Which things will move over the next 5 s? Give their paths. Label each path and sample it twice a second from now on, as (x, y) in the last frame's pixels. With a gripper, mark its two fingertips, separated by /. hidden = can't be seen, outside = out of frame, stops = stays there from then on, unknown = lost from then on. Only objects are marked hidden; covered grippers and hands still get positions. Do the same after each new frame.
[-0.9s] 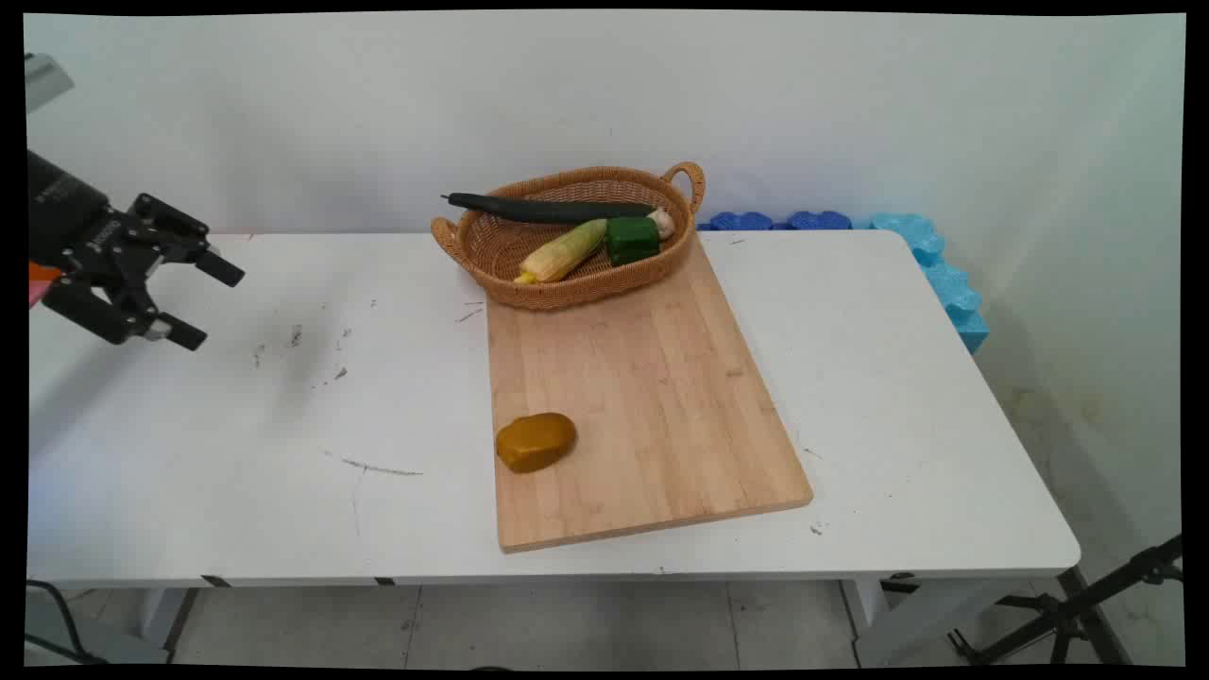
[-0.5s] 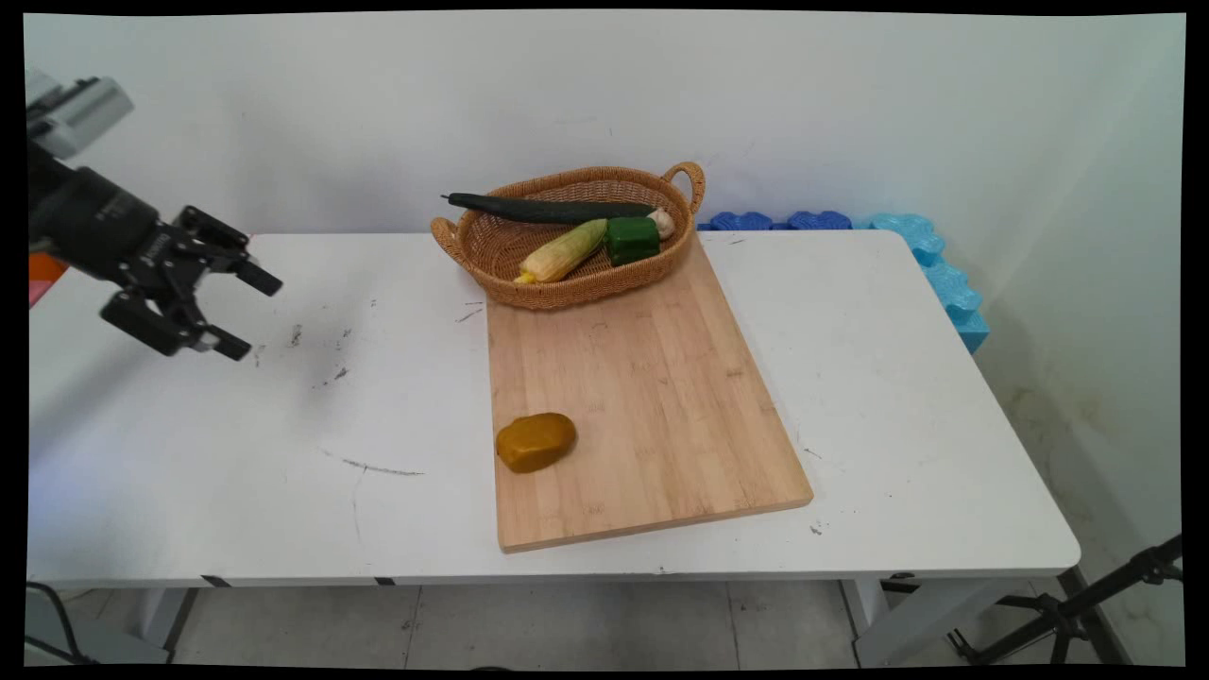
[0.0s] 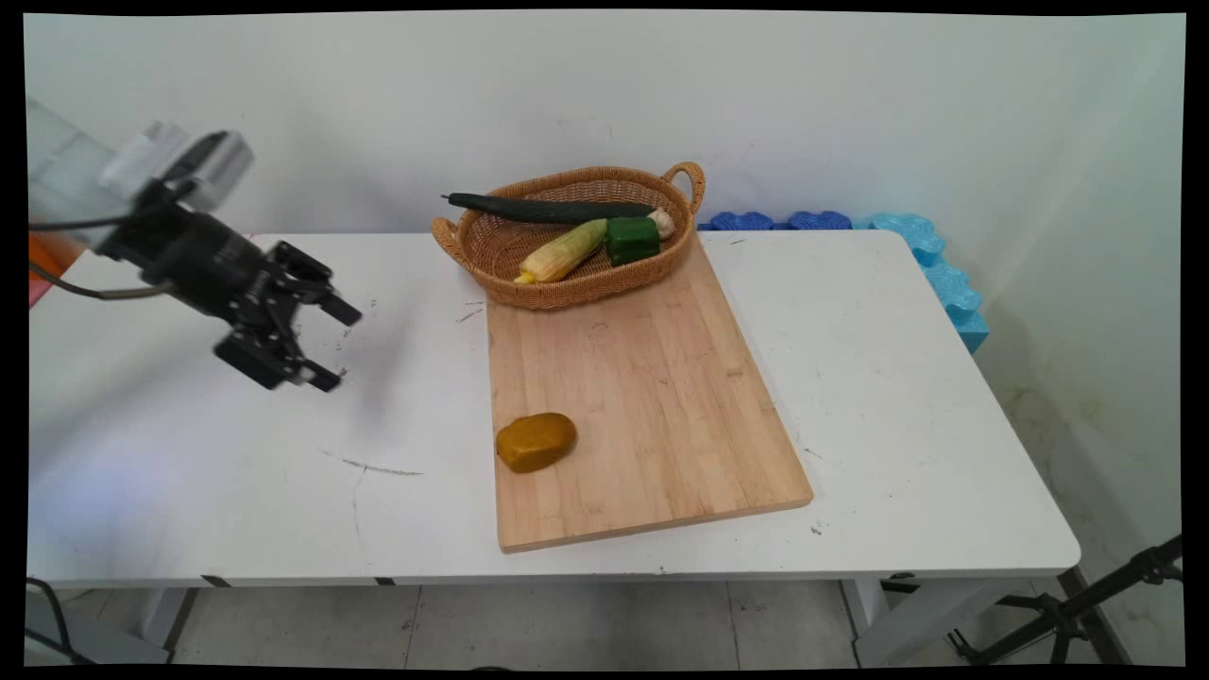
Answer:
brown potato: (535, 442) (535, 442) (535, 442) (535, 441) (538, 434) (542, 426) (552, 405) (566, 365) (576, 304) (579, 250) (583, 219)
black robot gripper: (357, 319)/(336, 383) (421, 349)/(412, 415) (471, 374)/(476, 438) (502, 390)/(518, 448) (518, 404)/(532, 447) (531, 410)/(542, 442) (540, 388)/(551, 420) (553, 346)/(564, 380) (563, 287)/(573, 319) (566, 232)/(577, 263) (570, 201)/(581, 230)

